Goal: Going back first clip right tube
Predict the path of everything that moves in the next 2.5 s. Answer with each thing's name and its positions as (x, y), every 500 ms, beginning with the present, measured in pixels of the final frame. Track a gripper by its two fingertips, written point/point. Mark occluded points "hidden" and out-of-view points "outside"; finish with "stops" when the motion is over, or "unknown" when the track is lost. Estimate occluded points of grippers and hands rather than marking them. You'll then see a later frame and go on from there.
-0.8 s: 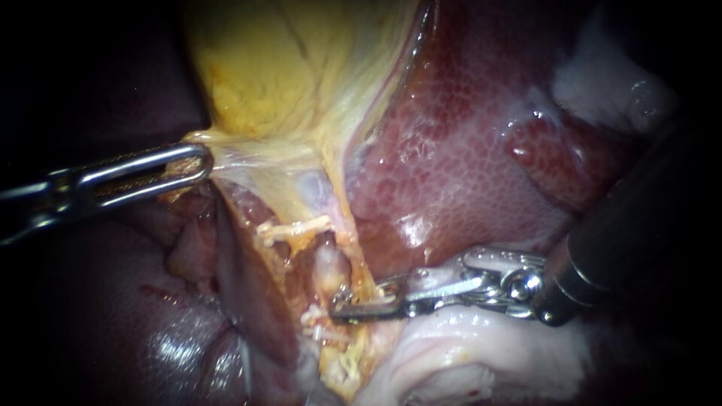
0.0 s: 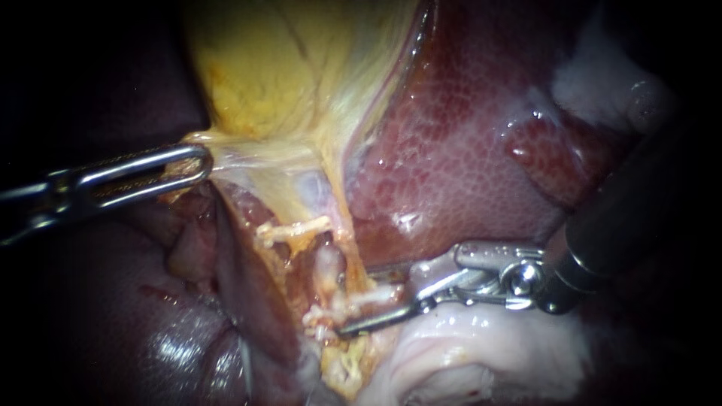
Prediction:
yellow gallbladder: (305, 92) (305, 92) (308, 92) (317, 92) (325, 92) (331, 92)
left gripper: (211, 159)/(205, 168) (210, 159)/(205, 168) (223, 162)/(217, 171) (257, 169)/(251, 179) (291, 176)/(284, 186) (311, 180)/(303, 191)
right gripper: (338, 332)/(342, 277) (369, 308)/(369, 250) (395, 291)/(392, 229) (414, 283)/(410, 217) (434, 275)/(428, 205) (446, 271)/(439, 198)

